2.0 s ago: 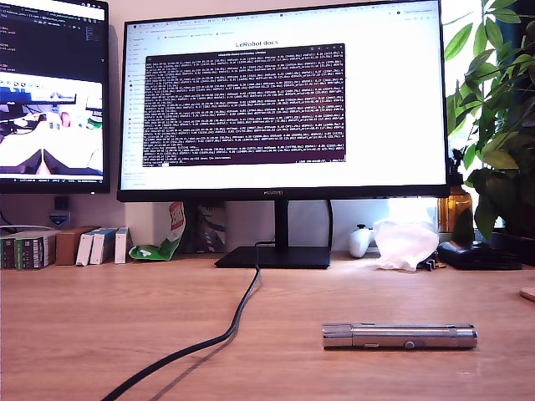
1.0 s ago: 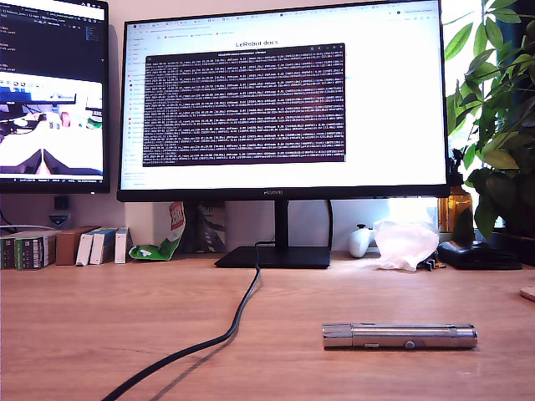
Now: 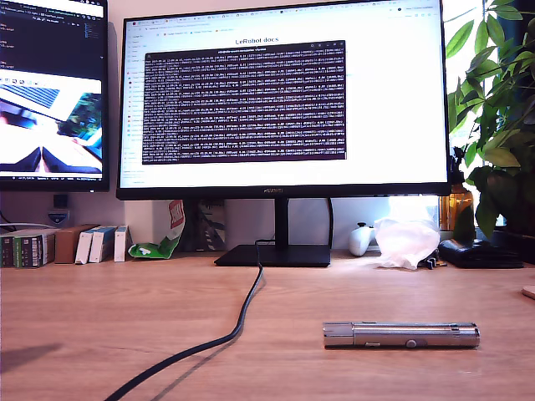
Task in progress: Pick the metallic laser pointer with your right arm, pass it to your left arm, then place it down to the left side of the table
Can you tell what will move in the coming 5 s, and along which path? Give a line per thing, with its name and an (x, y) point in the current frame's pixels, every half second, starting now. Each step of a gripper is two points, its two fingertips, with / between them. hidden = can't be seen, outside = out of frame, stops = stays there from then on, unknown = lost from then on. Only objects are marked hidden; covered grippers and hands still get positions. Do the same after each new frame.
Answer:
metallic laser pointer: (401, 335) (401, 335) (401, 335) (401, 335) (402, 336) (390, 324) (301, 216) (196, 68) (194, 37) (187, 6) hidden
left gripper: outside outside (53, 193)/(60, 183) (54, 189)/(61, 179) (55, 185)/(62, 174) (63, 175)/(70, 163) (103, 106)/(106, 92) (145, 6)/(140, 1) outside outside outside
right gripper: outside outside (420, 282)/(413, 267) (400, 329)/(390, 310) (387, 343)/(380, 321) (366, 334)/(362, 314) (285, 214)/(285, 199) (174, 60)/(179, 51) (171, 43)/(178, 34) outside outside

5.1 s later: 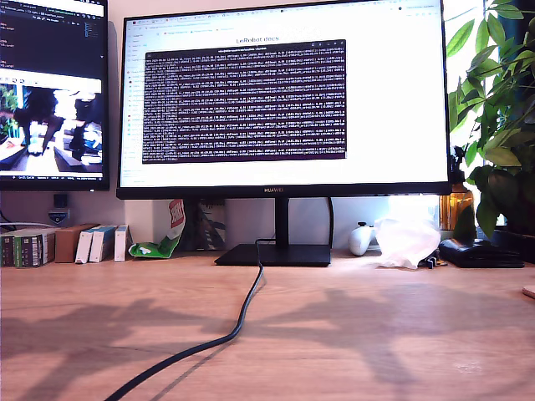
metallic laser pointer: hidden hidden hidden hidden hidden hidden (143, 51) (91, 159) (109, 209) (126, 249) (116, 270)
left gripper: outside outside outside outside outside outside outside (85, 114)/(93, 109) (105, 172)/(111, 165) (120, 217)/(125, 211) (103, 254)/(108, 247)

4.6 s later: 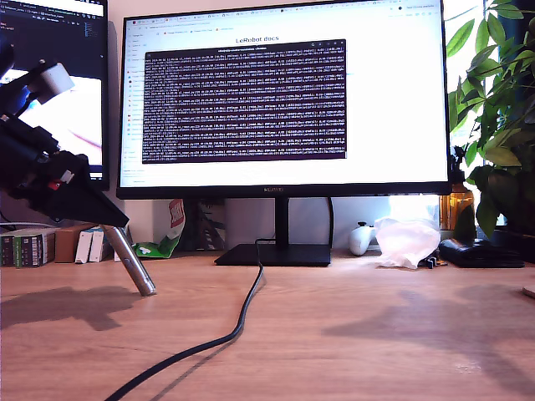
metallic laser pointer: (130, 257) (112, 273) (99, 289) (89, 304) stops
left gripper: (123, 226)/(128, 220) (97, 261)/(103, 254) (81, 284)/(87, 276) (72, 297)/(80, 289) (80, 209)/(86, 202) (76, 126)/(82, 121) (55, 86)/(61, 81) (47, 58)/(53, 53) outside outside outside

